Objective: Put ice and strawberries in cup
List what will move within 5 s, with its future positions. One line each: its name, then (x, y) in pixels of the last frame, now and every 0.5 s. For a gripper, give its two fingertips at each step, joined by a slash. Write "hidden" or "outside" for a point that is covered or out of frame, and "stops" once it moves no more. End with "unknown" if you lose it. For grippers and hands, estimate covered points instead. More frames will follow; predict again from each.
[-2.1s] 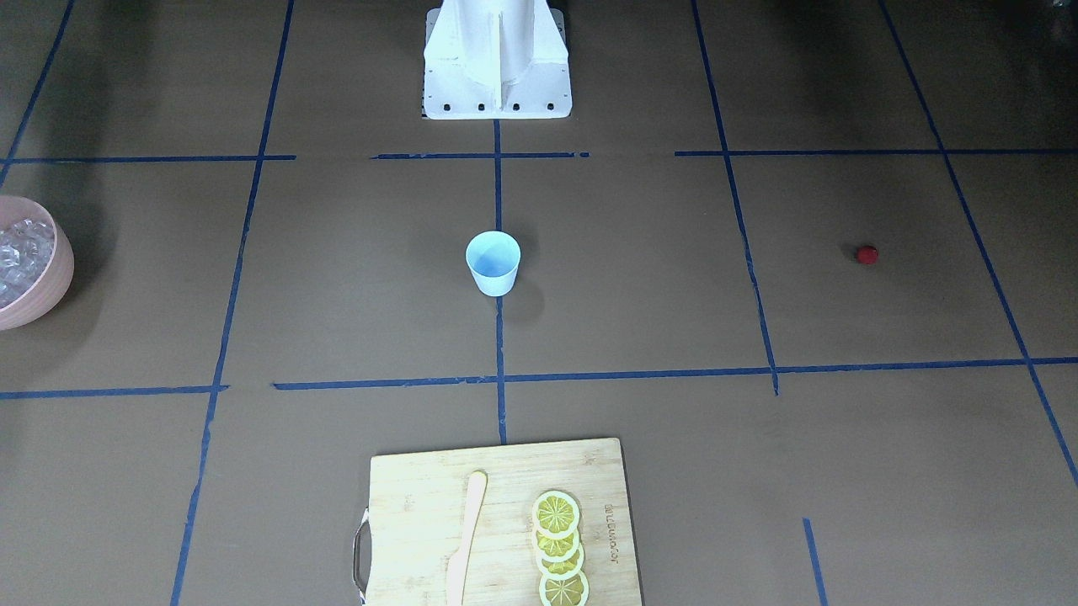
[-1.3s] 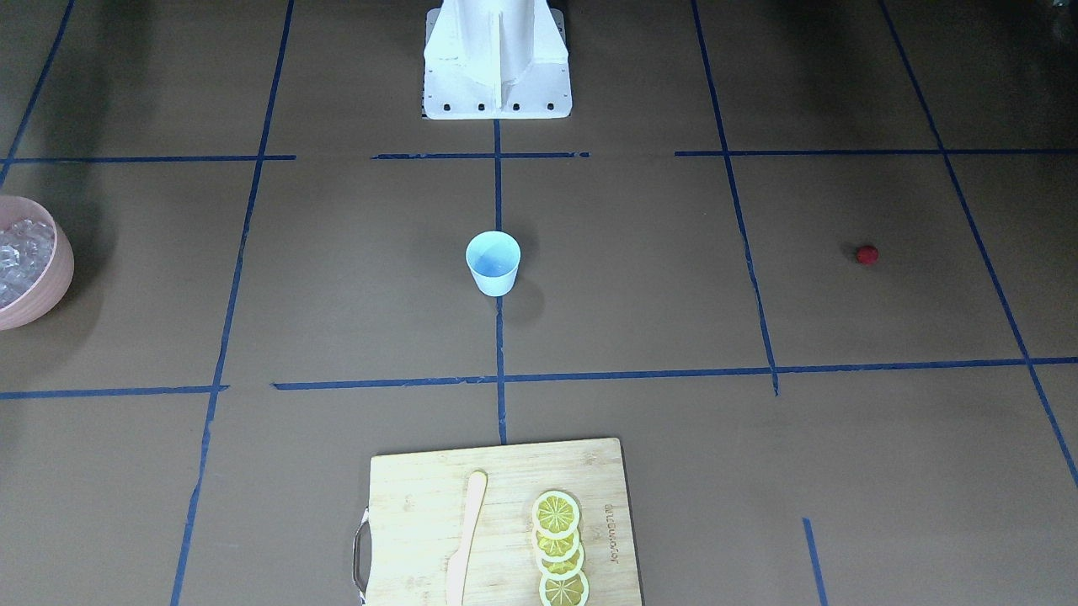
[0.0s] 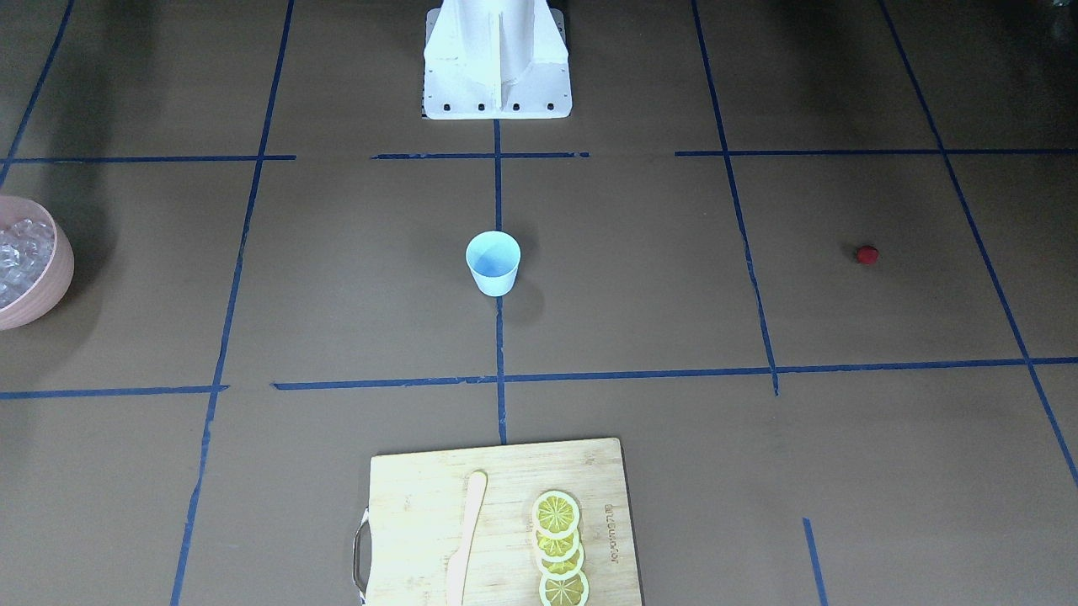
left gripper: outside outside outside (340, 246)/(362, 251) (368, 243)/(391, 250) (412, 240)/(438, 248) (456, 236)/(485, 247) (399, 233)/(438, 244) (252, 231)/(307, 241) (132, 230)/(194, 240) (80, 234)/(129, 244)

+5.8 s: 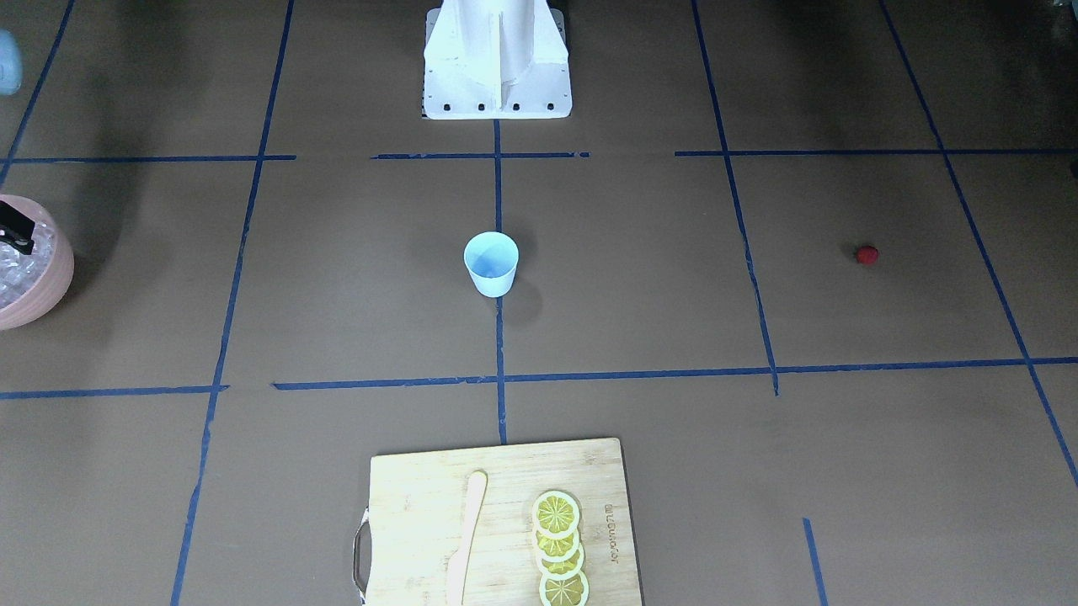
clear ice cube: (10, 254) (10, 254) (10, 254) (10, 254) (10, 254) (10, 254) (6, 231) (86, 217) (243, 224) (400, 230) (488, 234)
left gripper: (0, 241)/(29, 249) (0, 241)/(29, 249) (0, 242)/(29, 250) (0, 245)/(30, 252) (0, 247)/(30, 254) (0, 250)/(23, 254) (0, 227)/(15, 231) (82, 214)/(95, 217) (237, 220)/(253, 224) (392, 226)/(411, 230) (459, 228)/(486, 234)

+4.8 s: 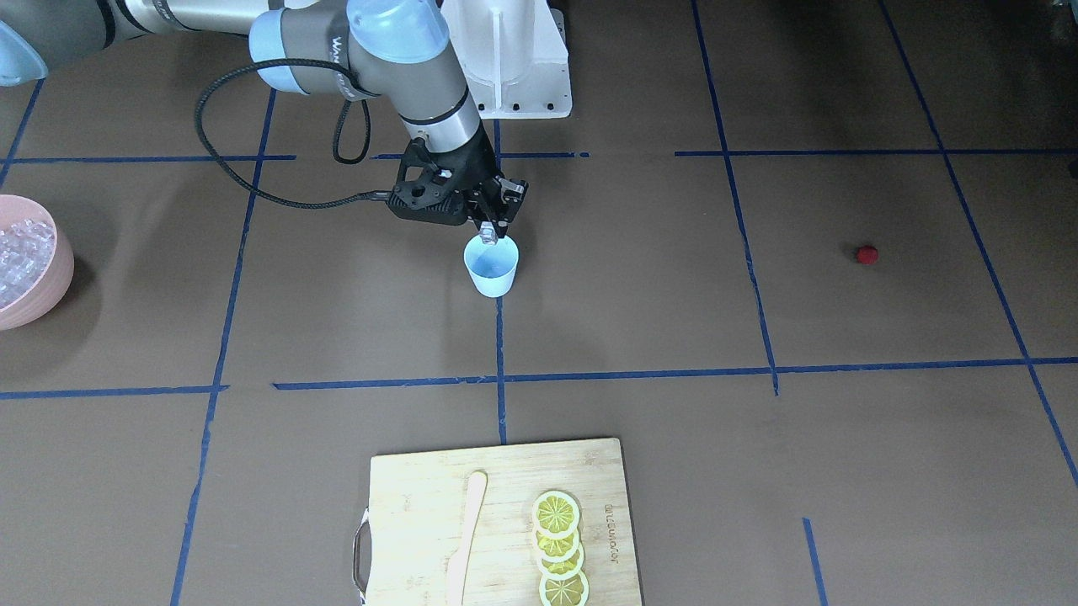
left gripper: (480, 229)/(500, 234) (432, 227)/(467, 234) (383, 225)/(434, 234) (335, 222)/(401, 234) outside outside outside outside (0, 273)/(5, 278) (0, 273)/(7, 278) outside

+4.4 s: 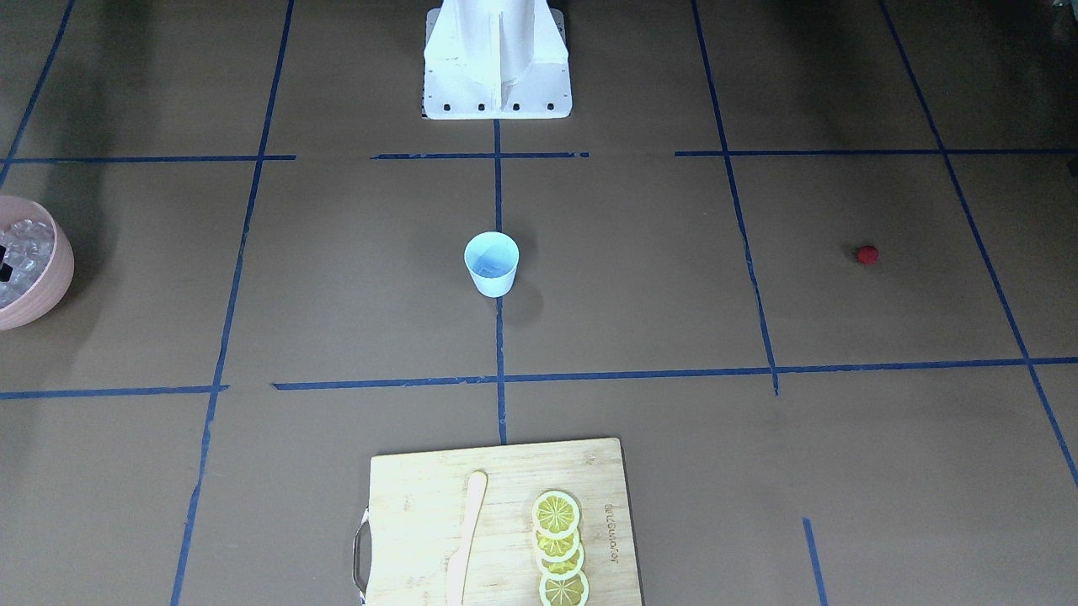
clear ice cube: hidden hidden hidden hidden (98, 236) (196, 236) (321, 236) (447, 236) (492, 249) (500, 268) (500, 268)
left gripper: (0, 273)/(7, 278) outside outside outside (89, 237)/(110, 242) (187, 237)/(207, 242) (312, 235)/(331, 241) (437, 234)/(456, 241) (460, 233)/(490, 242) (436, 231)/(483, 244) (265, 221)/(305, 233)
right gripper: outside outside outside outside (1068, 167)/(1076, 163) (1067, 166)/(1076, 163) (1067, 166)/(1076, 162) (1066, 165)/(1076, 162) (1064, 167)/(1076, 164) (1059, 170)/(1076, 167) (990, 191)/(1024, 188)

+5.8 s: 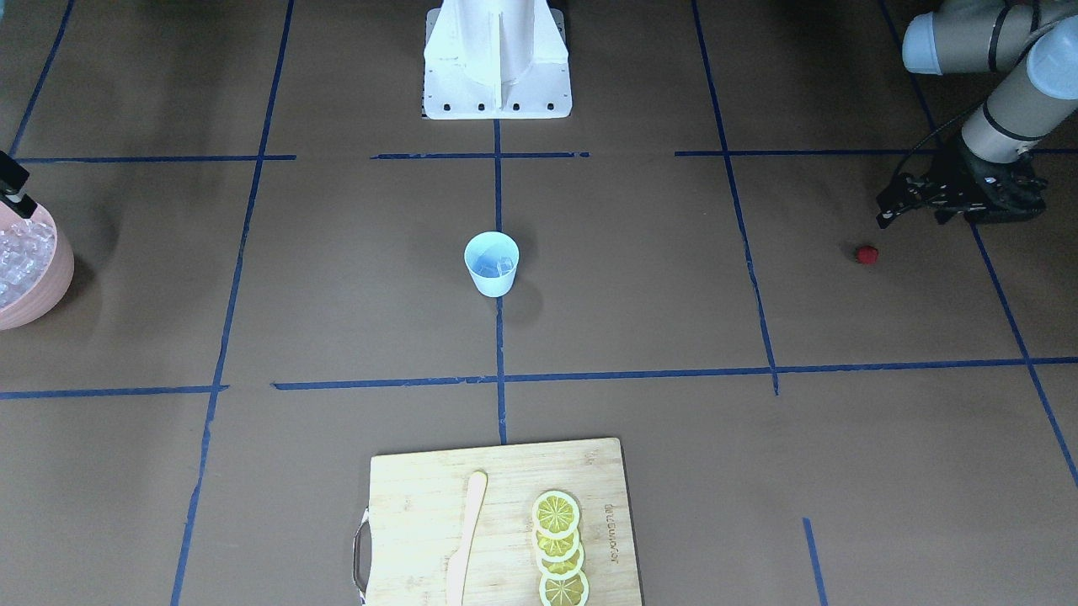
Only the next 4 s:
red strawberry: (866, 254) (866, 254) (866, 254) (866, 254) (866, 254) (866, 254) (746, 245) (619, 236) (507, 227)
right gripper: (883, 224)/(942, 221) (859, 243)/(919, 240) (854, 250)/(908, 247) (851, 256)/(900, 252) (849, 261)/(890, 258) (852, 261)/(878, 259) (733, 252)/(758, 251) (605, 242)/(631, 242) (494, 234)/(519, 234)

